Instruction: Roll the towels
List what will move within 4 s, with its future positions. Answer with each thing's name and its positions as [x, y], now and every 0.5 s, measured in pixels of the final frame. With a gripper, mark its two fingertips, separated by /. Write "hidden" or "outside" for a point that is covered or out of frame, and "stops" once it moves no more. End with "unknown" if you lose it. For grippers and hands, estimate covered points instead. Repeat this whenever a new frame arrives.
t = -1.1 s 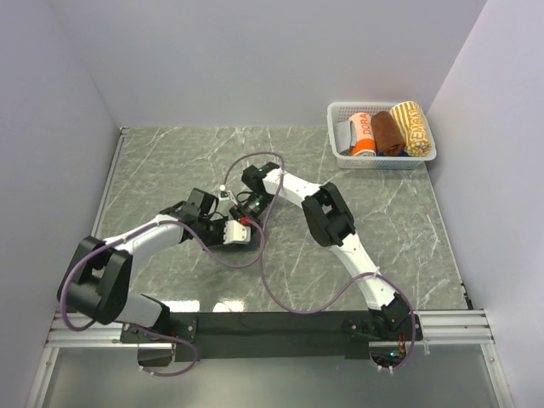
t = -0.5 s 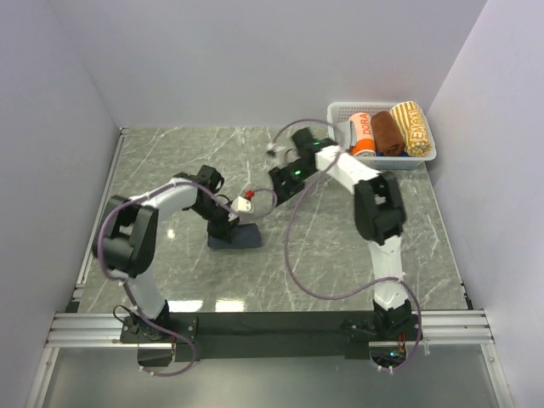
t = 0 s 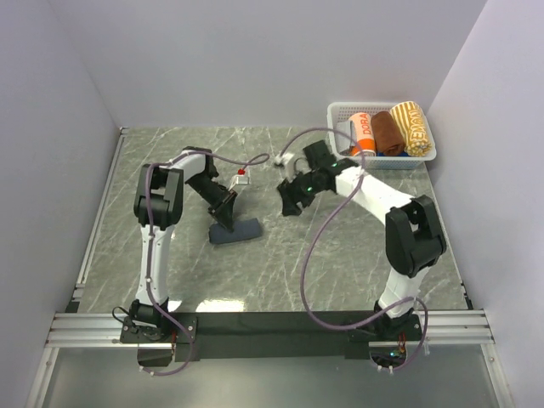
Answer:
dark blue rolled towel: [235, 231] [235, 232] [235, 233] [251, 217] [308, 164] [357, 124] [349, 130] [343, 134] [343, 135]
robot's left gripper: [233, 231]/[234, 232] [234, 233]/[234, 233] [234, 234]/[234, 233] [203, 195]/[209, 198] [204, 168]/[218, 175] [200, 161]/[218, 168] [196, 162]/[215, 169] [196, 164]/[215, 170] [178, 143]/[199, 147]
robot's right gripper: [282, 215]/[291, 202] [246, 245]/[244, 219] [241, 233]/[241, 230] [254, 228]/[254, 224] [302, 167]/[305, 167] [377, 123]/[382, 124] [359, 131]/[364, 132] [340, 141]/[347, 142] [345, 131]/[364, 136]

